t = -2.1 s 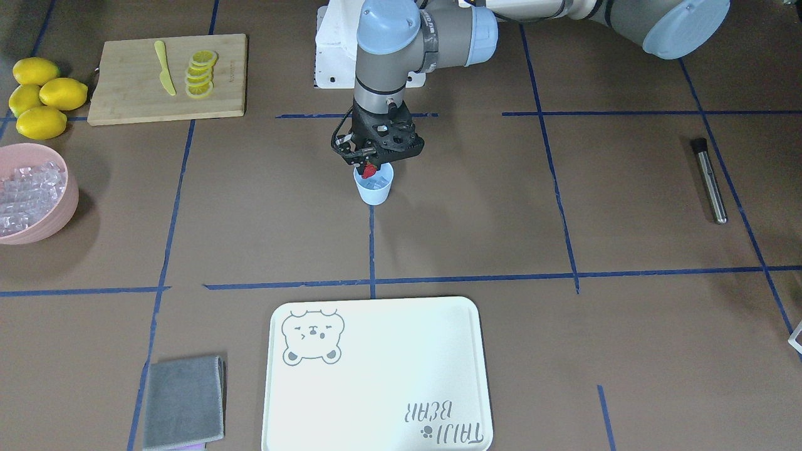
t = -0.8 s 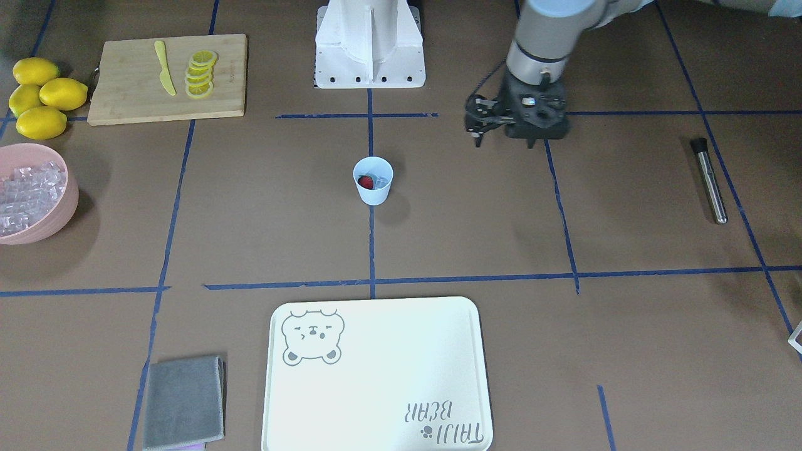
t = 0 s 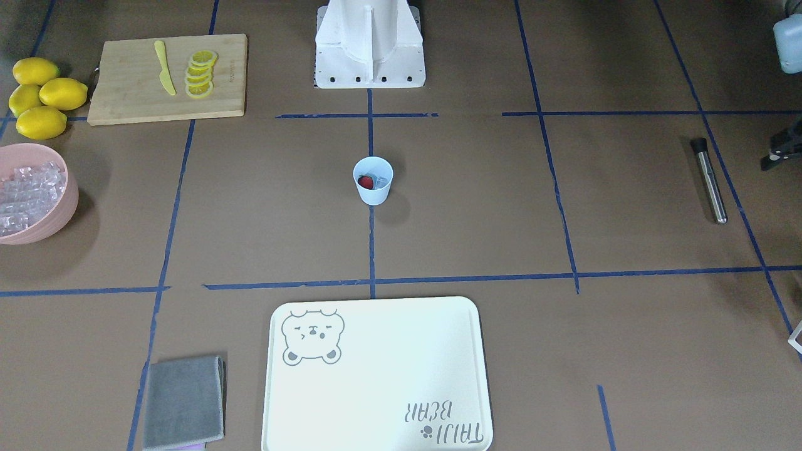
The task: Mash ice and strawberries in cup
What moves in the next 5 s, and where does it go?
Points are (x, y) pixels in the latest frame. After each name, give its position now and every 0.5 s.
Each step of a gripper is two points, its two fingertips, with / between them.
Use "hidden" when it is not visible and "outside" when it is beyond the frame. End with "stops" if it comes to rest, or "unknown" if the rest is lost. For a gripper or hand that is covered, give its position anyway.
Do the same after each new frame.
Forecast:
steel muddler with black tip: (709, 180) (709, 180) (709, 180) (709, 180) (709, 180) (709, 180) (709, 180) (705, 181) (699, 182) (675, 184) (623, 187)
robot's left gripper: outside/(761, 169) outside/(790, 173) (801, 206)/(757, 200) (759, 209)/(717, 203) (742, 209)/(702, 205) (730, 209)/(692, 204) (722, 210)/(694, 206) (712, 212)/(698, 211) (706, 215)/(693, 212) (685, 217)/(671, 212) (634, 217)/(619, 207)

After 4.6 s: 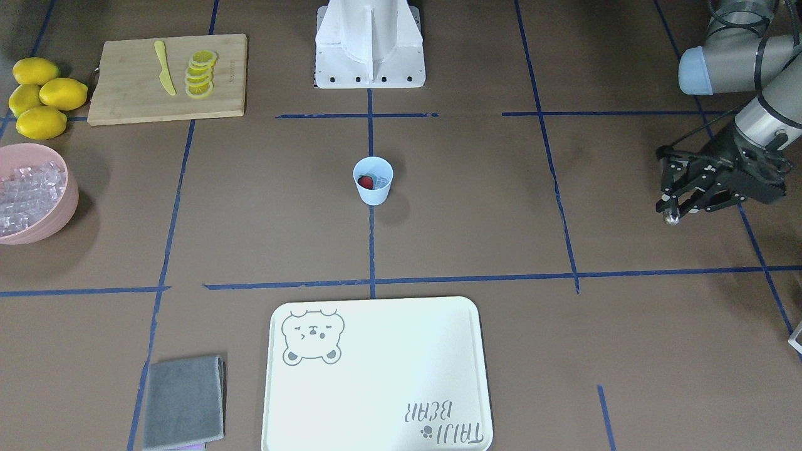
steel muddler with black tip: (668, 184) (606, 188) (543, 192) (476, 187) (391, 147) (373, 131) (372, 138) (371, 147) stops
robot's left gripper: (673, 218)/(659, 212) (617, 214)/(602, 203) (530, 200)/(517, 185) (471, 200)/(462, 184) (382, 138)/(376, 123) (367, 120)/(360, 105) (369, 138)/(362, 124) (367, 140)/(360, 126) (367, 141)/(361, 128) (369, 142)/(362, 129) (374, 144)/(367, 130)

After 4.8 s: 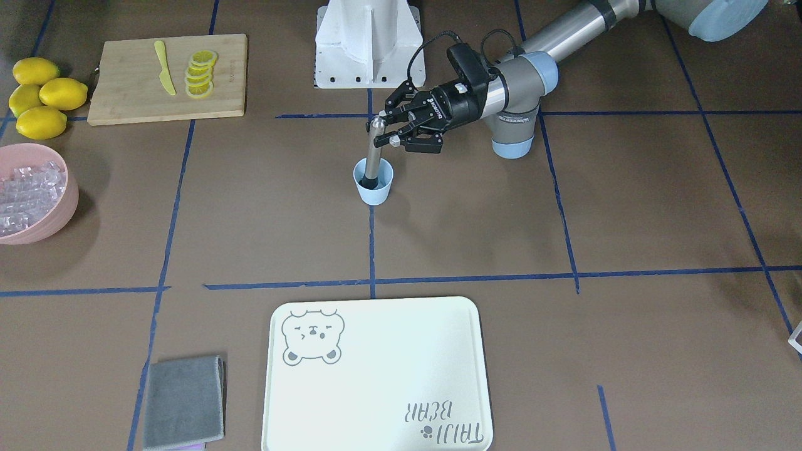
steel muddler with black tip: (373, 155) (375, 139) (377, 123) (396, 123) (438, 143) (521, 163) (619, 171) (683, 168) (711, 160) (723, 164) (724, 176)
robot's left gripper: (371, 144)/(365, 131) (372, 140)/(365, 126) (356, 115)/(347, 101) (376, 117)/(365, 105) (416, 149)/(403, 139) (506, 197)/(489, 190) (638, 209)/(620, 204) (716, 197)/(697, 195) (737, 192)/(721, 191) (740, 195)/(725, 195) (741, 212)/(728, 213)

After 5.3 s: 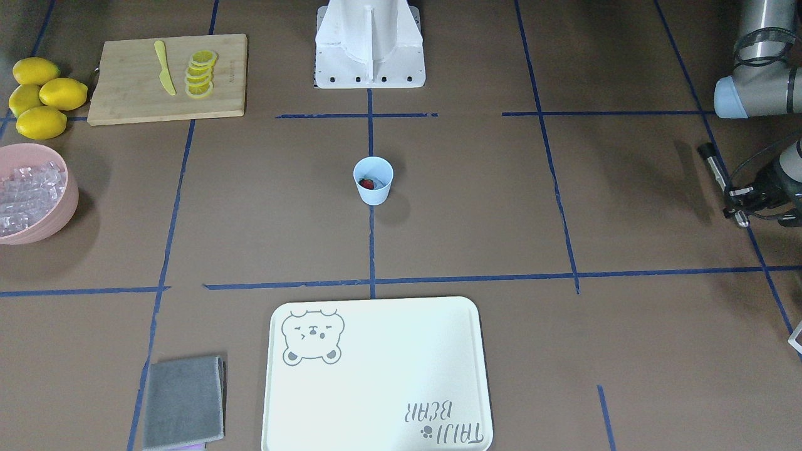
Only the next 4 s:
robot's left gripper: (739, 215)/(726, 216) (729, 217)/(716, 217) (741, 214)/(704, 215) (757, 207)/(715, 203) outside outside outside outside outside

